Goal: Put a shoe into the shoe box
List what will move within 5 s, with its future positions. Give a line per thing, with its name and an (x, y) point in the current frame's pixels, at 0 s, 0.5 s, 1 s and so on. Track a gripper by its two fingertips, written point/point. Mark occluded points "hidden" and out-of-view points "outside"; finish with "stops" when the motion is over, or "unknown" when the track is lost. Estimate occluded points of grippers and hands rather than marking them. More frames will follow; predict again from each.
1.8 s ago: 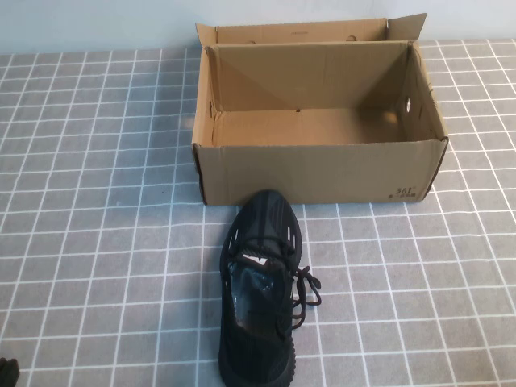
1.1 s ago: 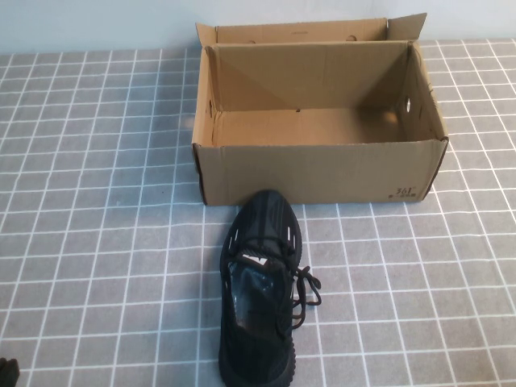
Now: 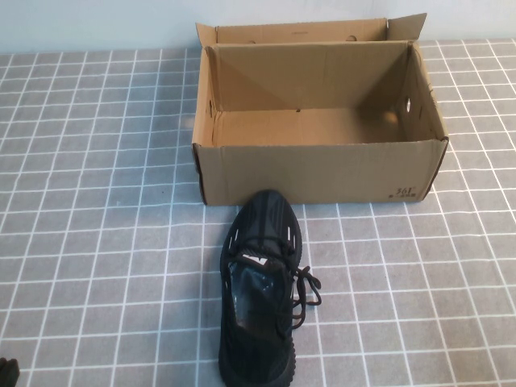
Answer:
black sneaker: (260, 292) (260, 292) (260, 292) (260, 292) (260, 292) (260, 292) (266, 295) (279, 263) (290, 213) (296, 188) (296, 171)
robot's left gripper: (12, 365)/(12, 365) (12, 365)/(12, 365) (12, 365)/(12, 365) (12, 365)/(12, 365) (12, 365)/(12, 365) (12, 365)/(12, 365) (12, 365)/(12, 365) (12, 365)/(12, 365) (12, 365)/(12, 365) (1, 339)/(1, 339) outside
robot's right gripper: outside outside (465, 276)/(465, 276) (283, 279)/(288, 266) (260, 283)/(270, 247) (259, 273)/(267, 241) (260, 265)/(261, 262) (287, 215)/(288, 214) (284, 118)/(284, 116) (294, 112)/(295, 111) (313, 76)/(314, 75)

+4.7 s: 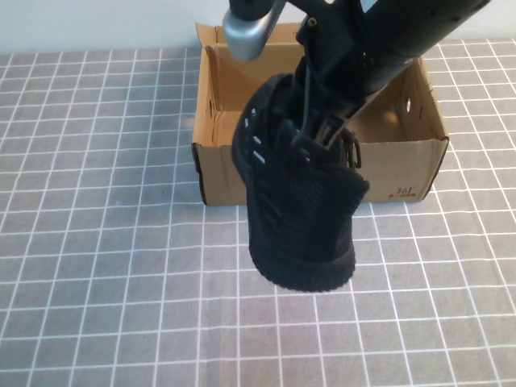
black sneaker: (298, 184) (295, 163) (291, 142) (288, 125) (284, 127) (292, 127) (300, 134) (309, 143) (297, 132) (290, 77) (310, 69)
robot's left gripper: outside outside (131, 152)/(131, 152) (275, 155)/(277, 156) (257, 105)/(309, 148) (263, 110)/(313, 147) (275, 120)/(299, 138) (284, 125)/(289, 129) (258, 129)/(261, 131) (257, 57)/(259, 60) (278, 39)/(278, 41)
robot's right gripper: (303, 109)/(304, 107) (306, 55)/(307, 54) (298, 56)/(299, 54) (307, 58)/(308, 57) (302, 60)/(303, 59) (296, 62)/(298, 62) (298, 63)/(299, 62) (301, 66)/(305, 64) (290, 55)/(311, 42) (355, 37)/(357, 37) (432, 116)/(432, 116)

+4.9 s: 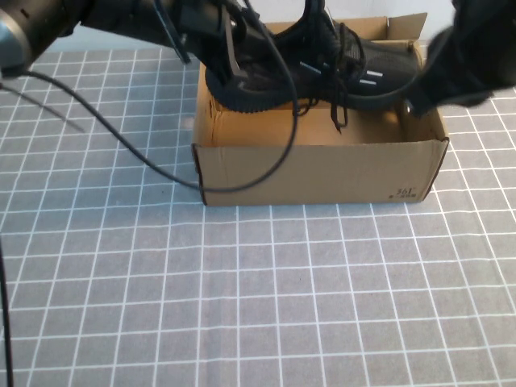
black sneaker: (310, 68) (310, 76) (311, 84) (311, 92) (310, 101) (309, 110) (309, 118) stops
robot's left gripper: (276, 42)/(277, 45) (277, 65)/(277, 67) (279, 76)/(280, 77) (284, 74)/(284, 76) (285, 84)/(285, 85) (282, 78)/(287, 88) (277, 49)/(288, 67) outside outside (22, 102)/(22, 102) outside
robot's right gripper: (420, 101)/(421, 101) (448, 125)/(449, 124) (448, 125)/(448, 125) (441, 128)/(442, 128) (435, 131)/(435, 131) (430, 133)/(431, 133) (430, 133)/(430, 133) (490, 97)/(490, 97) outside outside outside

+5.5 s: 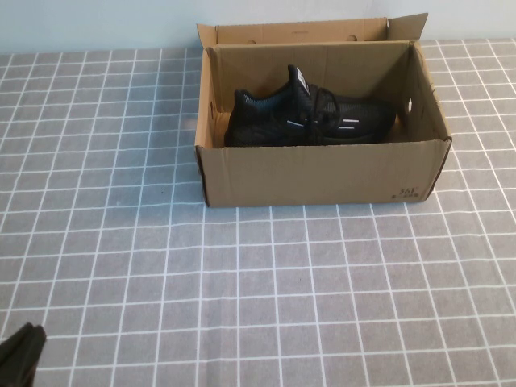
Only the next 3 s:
robot's left gripper: (36, 329)/(36, 329) (44, 337)/(44, 337) (44, 338)/(44, 338) (44, 338)/(44, 338) (44, 338)/(44, 338) (5, 328)/(5, 328) (18, 365)/(18, 365)

